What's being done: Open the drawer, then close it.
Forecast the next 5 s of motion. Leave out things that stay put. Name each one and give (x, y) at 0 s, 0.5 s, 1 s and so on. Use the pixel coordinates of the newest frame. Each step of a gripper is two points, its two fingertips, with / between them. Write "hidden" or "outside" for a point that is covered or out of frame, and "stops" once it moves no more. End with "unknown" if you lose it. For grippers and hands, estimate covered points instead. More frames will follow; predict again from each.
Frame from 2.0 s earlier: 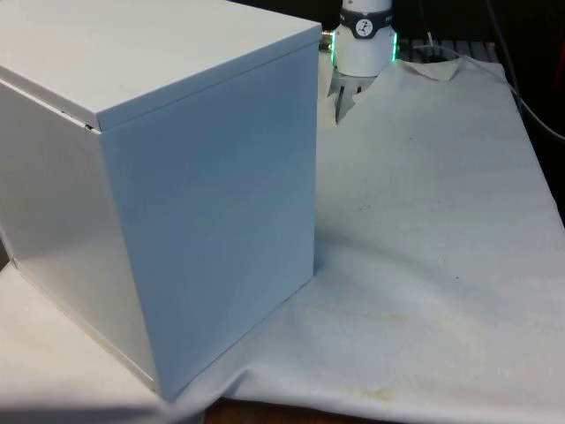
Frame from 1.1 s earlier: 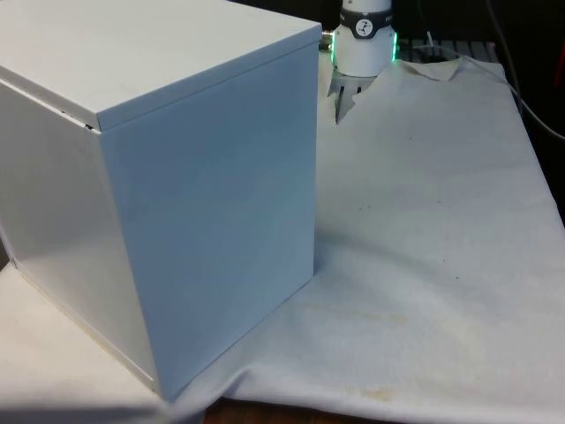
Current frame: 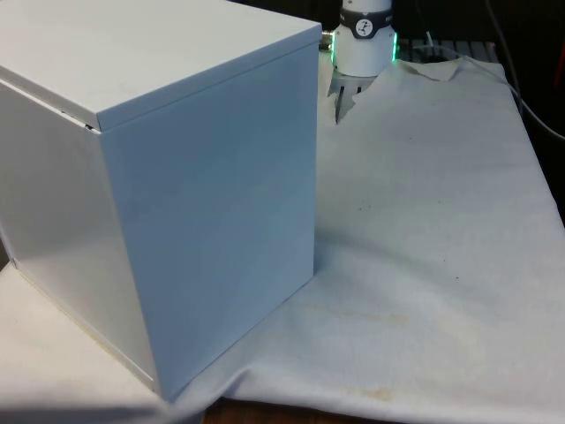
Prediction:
black robot gripper: outside outside outside outside outside (247, 35)/(274, 42) (242, 35)/(268, 42) (233, 35)/(260, 42) (225, 35)/(252, 42) (221, 35)/(247, 42) (219, 35)/(244, 42)

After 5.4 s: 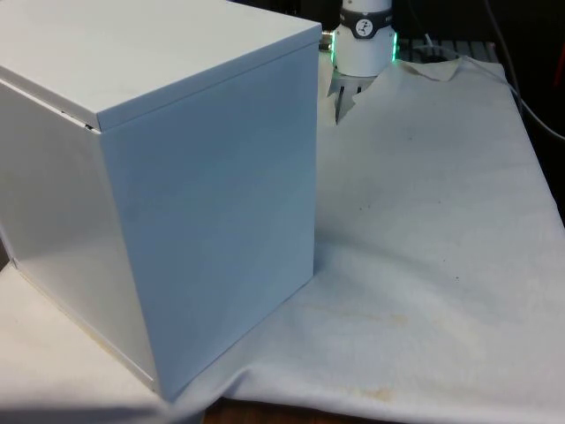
white drawer: hidden hidden hidden hidden hidden (157, 60) (181, 53) (203, 47) (219, 42) (231, 39) (240, 36)
black robot gripper: (217, 35)/(242, 42) (220, 36)/(237, 41) (223, 37)/(233, 40) (225, 37)/(230, 39) (225, 37)/(230, 39) (233, 34)/(238, 36) (253, 28)/(259, 30) (273, 23)/(278, 25) (286, 20)/(291, 22) (296, 17)/(301, 19) (304, 15)/(309, 17)

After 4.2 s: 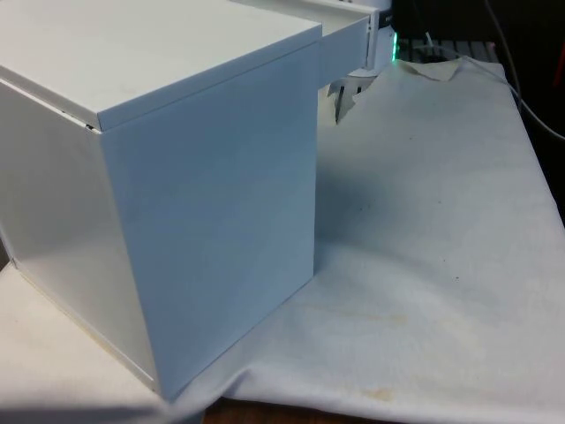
white drawer: (225, 41) (234, 38) (244, 35) (246, 34) (247, 51) (247, 58) stops
black robot gripper: (291, 19)/(297, 20) (299, 17)/(304, 18) (307, 15)/(312, 16) (307, 14)/(316, 16) (300, 20)/(326, 26) (308, 24)/(338, 29) (321, 26)/(348, 29) (329, 31)/(355, 34) (330, 39)/(357, 45) (330, 47)/(357, 53) (330, 52)/(356, 59)

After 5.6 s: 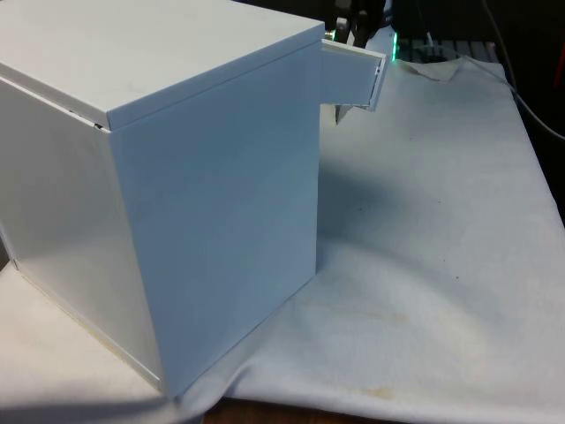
black robot gripper: (331, 57)/(355, 64) (326, 58)/(348, 65) (320, 57)/(344, 64) (315, 56)/(339, 63) (305, 55)/(330, 62) (296, 54)/(320, 61) (288, 53)/(313, 60) (286, 52)/(311, 59) stops

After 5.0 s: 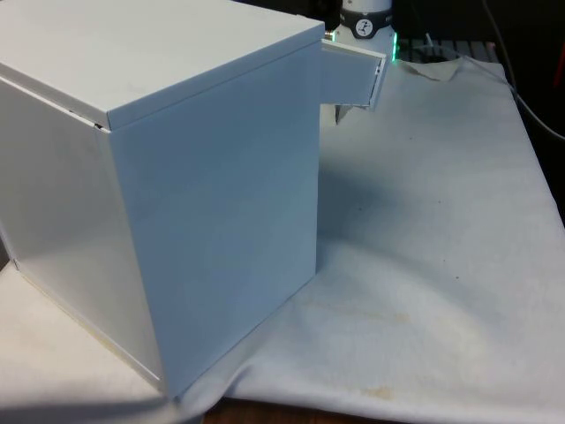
white drawer: (247, 58) (247, 58) (247, 58) (245, 58) (240, 56) (233, 53) (225, 51) (217, 50) (209, 49) (199, 49) (189, 51)
black robot gripper: (282, 50)/(306, 57) (287, 52)/(301, 56) (291, 53)/(297, 55) (291, 52)/(296, 53) (289, 48)/(294, 50) (285, 43)/(290, 44) (280, 36)/(285, 38) (275, 31)/(281, 33) (271, 28)/(276, 30) (265, 26)/(270, 28) (257, 28)/(262, 30)

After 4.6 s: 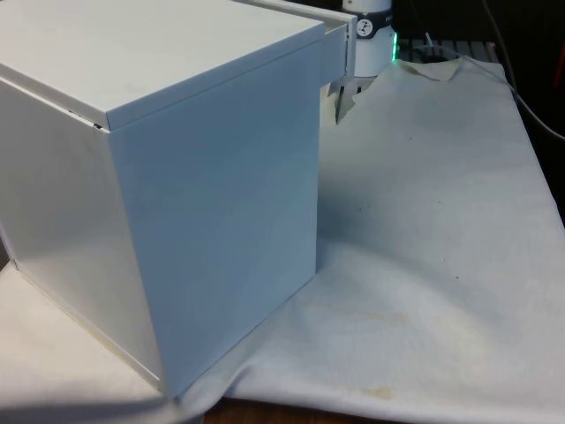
white drawer: (197, 49) (187, 52) (177, 56) (166, 59) (154, 62) hidden hidden hidden hidden hidden hidden
black robot gripper: (263, 26)/(268, 27) (255, 29)/(260, 31) (247, 33)/(252, 34) (238, 35)/(244, 37) (230, 37)/(235, 39) (226, 37)/(237, 40) (222, 36)/(240, 41) (219, 35)/(242, 42) (224, 32)/(249, 39) (229, 29)/(256, 36) (237, 25)/(263, 32)

